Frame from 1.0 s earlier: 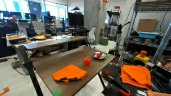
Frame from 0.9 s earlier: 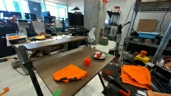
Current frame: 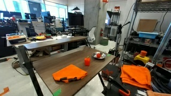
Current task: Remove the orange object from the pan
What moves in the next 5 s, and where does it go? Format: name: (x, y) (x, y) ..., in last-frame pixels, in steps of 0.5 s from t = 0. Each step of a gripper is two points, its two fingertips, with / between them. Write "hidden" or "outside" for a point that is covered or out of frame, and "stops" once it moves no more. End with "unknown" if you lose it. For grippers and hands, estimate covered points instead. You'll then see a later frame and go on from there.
small red-orange round fruit: (99, 55) (99, 55) (99, 55) (99, 55) (99, 55) (99, 55) (99, 55) (99, 55) (99, 54) (99, 45) (93, 37)
gripper: outside (138, 6)/outside (119, 25)/(112, 22) (113, 38)/(106, 38) (109, 45)/(102, 45) (105, 47)/(98, 49) (103, 51)/(96, 53) (101, 53)/(95, 56) (101, 55)/(98, 56) (101, 46)/(97, 47) (95, 37)/(91, 37)

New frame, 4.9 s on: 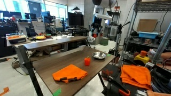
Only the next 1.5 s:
small red-orange round fruit: (95, 35) (90, 41) (85, 46) (83, 51)
gripper: (96, 37)/(92, 37) (91, 42)/(87, 41) (87, 47)/(83, 47) (86, 52)/(82, 52)

